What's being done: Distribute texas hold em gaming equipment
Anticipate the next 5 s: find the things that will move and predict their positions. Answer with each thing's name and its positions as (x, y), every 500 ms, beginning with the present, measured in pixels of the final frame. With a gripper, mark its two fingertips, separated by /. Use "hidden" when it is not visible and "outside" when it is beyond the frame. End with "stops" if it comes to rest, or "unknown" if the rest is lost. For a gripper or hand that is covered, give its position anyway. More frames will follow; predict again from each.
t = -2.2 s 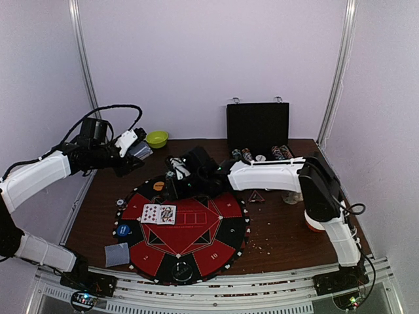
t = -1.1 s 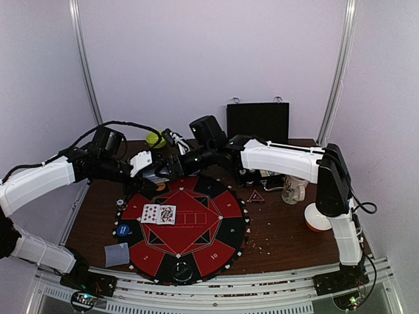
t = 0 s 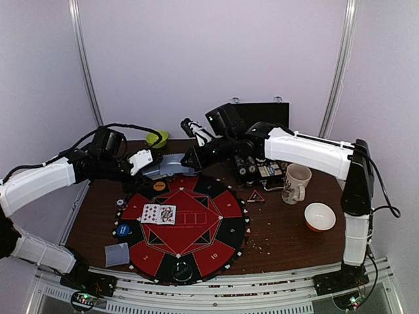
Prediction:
deck of blue-backed cards: (155, 171) (147, 162) (139, 155) (140, 155) (140, 154) (140, 154) (140, 154) (148, 162) (159, 173) (165, 179) (164, 180)
three of spades card: (174, 164) hidden hidden hidden hidden hidden hidden hidden (185, 215) stops
blue-backed playing card: (155, 170) (147, 161) (139, 154) (140, 154) (140, 153) (140, 153) (140, 153) (148, 161) (159, 171) (165, 177) (164, 178)
left gripper: (155, 183)/(161, 158) (147, 174)/(153, 148) (141, 167)/(146, 140) (142, 167)/(146, 140) (142, 166)/(147, 139) (142, 166)/(147, 139) (142, 166)/(147, 139) (151, 174)/(155, 147) (162, 185)/(166, 158) (168, 191)/(171, 164) (166, 192)/(171, 165)
right gripper: (181, 162)/(182, 164) (181, 197)/(182, 199) (180, 225)/(182, 227) (174, 222)/(176, 224) (172, 221)/(174, 223) (171, 221)/(173, 224) (170, 223)/(172, 229) (169, 206)/(172, 215) (170, 177)/(174, 186) (164, 170)/(169, 179) (166, 176)/(169, 182)

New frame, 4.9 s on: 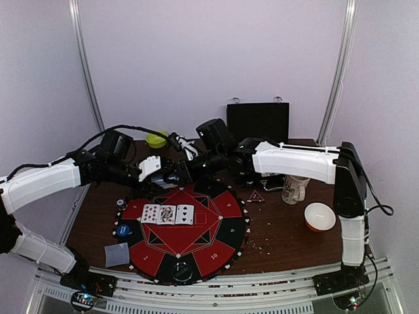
deck of blue-backed cards: (164, 180) (164, 181) (164, 181) (161, 173) (154, 163) stops
blue-backed playing card: (164, 178) (164, 178) (170, 177) (202, 155) (216, 200) (210, 211) (210, 216) (210, 217) (209, 215) (206, 212) (204, 212)
blue-backed playing card: hidden hidden hidden (160, 171) (153, 161) stops
left gripper: (167, 192)/(171, 165) (165, 192)/(172, 166) (165, 192)/(172, 166) (161, 185)/(168, 159) (154, 174)/(160, 148) stops
right gripper: (164, 175)/(168, 183) (172, 178)/(173, 180) (177, 176)/(177, 178) (212, 155)/(212, 157) (222, 203)/(223, 206) (212, 214)/(212, 217) (216, 219)/(217, 222) (214, 215)/(216, 218) (213, 211)/(215, 216) stops

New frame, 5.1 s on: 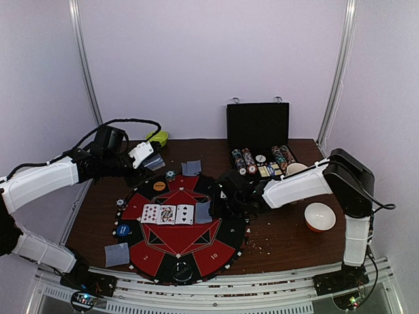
deck of blue-backed cards: (153, 162) (153, 162) (154, 162) (157, 168) (159, 173) (158, 174) (158, 174) (157, 172) (152, 165) stops
blue-backed playing card: (153, 161) (153, 161) (153, 161) (157, 166) (159, 171) (158, 172) (162, 170) (177, 173) (229, 192) (234, 213) (233, 216)
left gripper: (153, 173)/(159, 147) (153, 173)/(159, 147) (154, 173)/(160, 147) (159, 180)/(162, 154) (161, 185)/(164, 159) (160, 186)/(164, 159) (160, 185)/(164, 159) (158, 184)/(163, 157) (152, 176)/(158, 150) stops
right gripper: (209, 209)/(211, 215) (208, 209)/(210, 215) (205, 201)/(210, 210) (178, 168)/(183, 176) (166, 160)/(170, 168) (165, 168)/(167, 172) (170, 167)/(171, 170) (185, 170)/(185, 172) (236, 195)/(237, 197) (237, 215)/(238, 218) (243, 209)/(246, 216)

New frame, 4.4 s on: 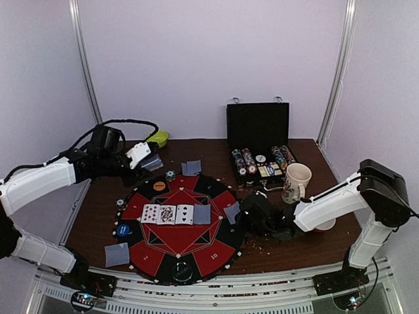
deck of blue-backed cards: (151, 163) (151, 163) (151, 163) (151, 163) (151, 163) (152, 163) (149, 162) (108, 156) (103, 186) stops
blue-backed playing card: (234, 213) (233, 216) (231, 217) (230, 217) (227, 215) (224, 214) stops
left gripper: (151, 174)/(157, 148) (151, 174)/(157, 148) (151, 174)/(157, 148) (151, 174)/(157, 148) (151, 174)/(158, 148) (152, 174)/(158, 148) (150, 173)/(156, 148) (110, 168)/(112, 146) (106, 194)/(111, 179) (110, 192)/(113, 179) (106, 181)/(111, 171)
right gripper: (236, 216)/(237, 218) (242, 210)/(245, 216) (241, 209)/(245, 216) (236, 211)/(239, 216) (232, 205)/(236, 211) (229, 197)/(233, 203) (227, 187)/(232, 195) (240, 168)/(244, 182) (251, 164)/(255, 179) (252, 163)/(255, 178) (268, 146)/(272, 162)

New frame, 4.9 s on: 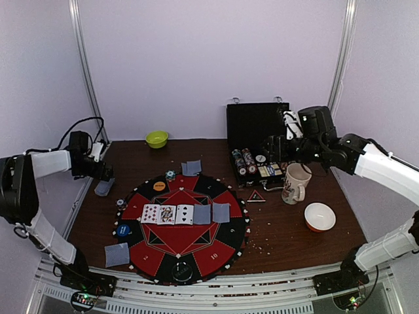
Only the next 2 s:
left gripper: (107, 181)/(112, 170) (105, 186)/(108, 173) (104, 192)/(103, 176) (110, 197)/(110, 184) (111, 195)/(113, 181)
right gripper: (264, 144)/(268, 159) (291, 160)/(292, 175) (318, 175)/(316, 192) (317, 173)/(315, 189) (315, 171)/(314, 188)

